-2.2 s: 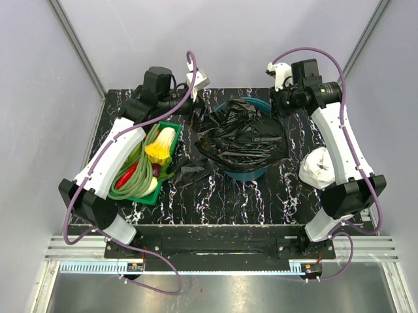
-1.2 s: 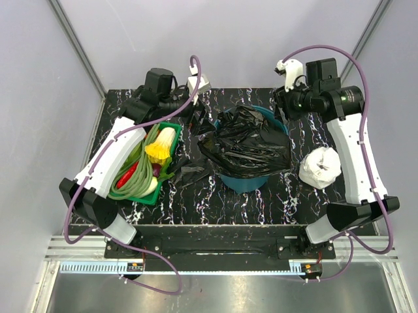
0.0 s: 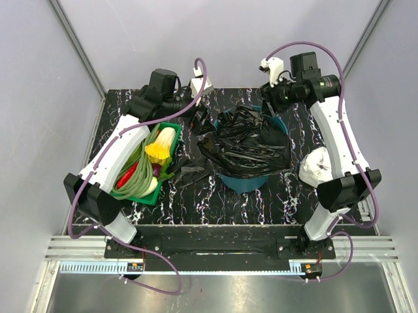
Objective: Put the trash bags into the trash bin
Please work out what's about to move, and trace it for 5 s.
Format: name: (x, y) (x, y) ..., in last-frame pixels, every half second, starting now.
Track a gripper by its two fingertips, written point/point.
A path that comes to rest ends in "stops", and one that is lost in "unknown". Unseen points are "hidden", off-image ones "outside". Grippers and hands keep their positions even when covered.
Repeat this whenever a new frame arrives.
robot's right gripper: (262, 112)/(268, 107) (259, 116)/(265, 111) (259, 120)/(265, 115) (260, 119)/(261, 118) (262, 104)/(262, 104) (263, 100)/(265, 99) (259, 117)/(264, 113) (260, 120)/(262, 118) (261, 114)/(261, 114) (267, 93)/(267, 93) (270, 89)/(270, 89)

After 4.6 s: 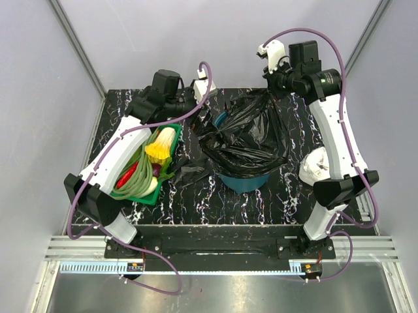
robot's left gripper: (207, 109)/(217, 128) (208, 108)/(218, 128) (209, 110)/(219, 129) (205, 113)/(211, 133) (209, 121)/(208, 140) (210, 130)/(210, 133) (210, 126)/(210, 126) (203, 115)/(203, 115) (197, 120)/(197, 120) (205, 131)/(205, 131) (210, 136)/(210, 136)
robot's right gripper: (269, 90)/(269, 90) (270, 91)/(270, 91) (271, 90)/(271, 90) (271, 91)/(271, 91) (271, 94)/(271, 94) (271, 94)/(271, 94) (271, 94)/(271, 94) (273, 91)/(273, 91) (274, 98)/(274, 98) (274, 103)/(274, 103) (271, 106)/(277, 101)

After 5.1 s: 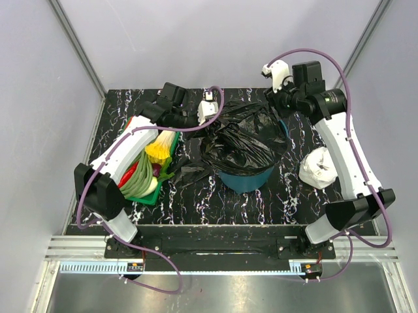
robot's right gripper: (270, 111)/(276, 107) (268, 124)/(274, 119) (264, 127)/(275, 118) (264, 129)/(271, 123) (269, 123)/(269, 123) (281, 112)/(281, 112) (285, 117)/(285, 117) (285, 125)/(285, 125) (285, 129)/(285, 129) (287, 131)/(287, 131) (288, 132)/(288, 132)

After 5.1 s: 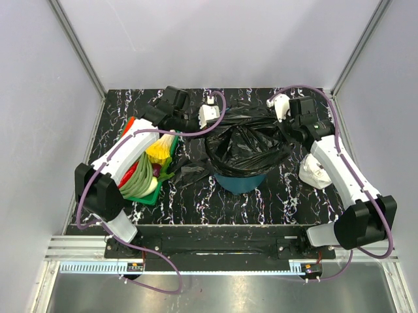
robot's left gripper: (210, 137)/(210, 137) (210, 137)/(210, 137) (208, 139)/(208, 139) (207, 141)/(207, 141) (204, 149)/(204, 149) (204, 147)/(204, 147) (205, 146)/(205, 146) (203, 133)/(208, 153) (196, 120)/(203, 141) (205, 117)/(213, 138) (205, 117)/(213, 138)
robot's right gripper: (288, 134)/(288, 134) (289, 135)/(289, 135) (291, 139)/(291, 139) (294, 139)/(294, 139) (294, 141)/(294, 141) (295, 132)/(295, 132) (296, 136)/(297, 135) (291, 133)/(305, 125) (293, 116)/(309, 106) (263, 103)/(275, 91) (256, 104)/(266, 95)

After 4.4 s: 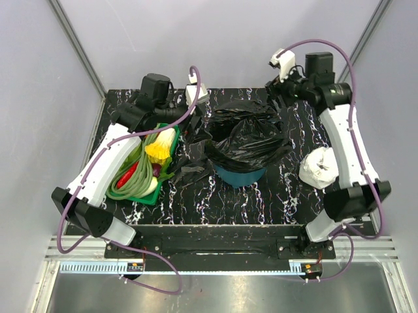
robot's left gripper: (204, 115)/(212, 136) (205, 117)/(213, 138) (204, 118)/(212, 139) (204, 118)/(212, 139) (204, 120)/(212, 140) (205, 121)/(212, 142) (218, 128)/(222, 151) (224, 128)/(227, 154) stops
robot's right gripper: (268, 102)/(281, 90) (257, 104)/(267, 95) (255, 103)/(262, 98) (256, 106)/(259, 104) (257, 105)/(257, 105) (263, 92)/(263, 92) (261, 83)/(261, 83) (258, 88)/(265, 84) (262, 106)/(274, 99) (259, 109)/(269, 104) (262, 105)/(266, 103)

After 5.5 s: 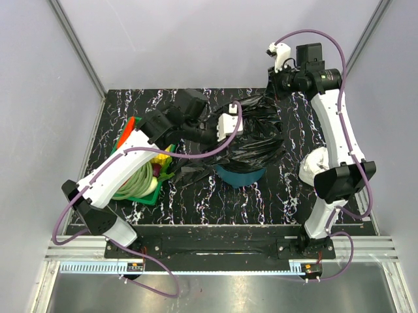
large black trash bag: (246, 134) (246, 134) (246, 134) (246, 134) (245, 135) (245, 136) (245, 139) (245, 141) (244, 143) stops
robot's left gripper: (227, 135)/(229, 161) (247, 154)/(243, 182) (261, 157)/(253, 183) (263, 155)/(256, 174) (266, 164)/(264, 169) (264, 170)/(264, 170) (263, 183)/(263, 183) (257, 197)/(257, 197) (255, 197)/(255, 197) (249, 199)/(249, 199) (247, 201)/(247, 201)
robot's right gripper: (264, 95)/(264, 95) (264, 93)/(264, 93) (264, 94)/(264, 94) (264, 94)/(264, 94) (263, 94)/(263, 94) (264, 94)/(264, 94) (263, 95)/(263, 95) (262, 94)/(262, 94) (260, 104)/(260, 104) (258, 111)/(258, 111) (257, 118)/(257, 118)

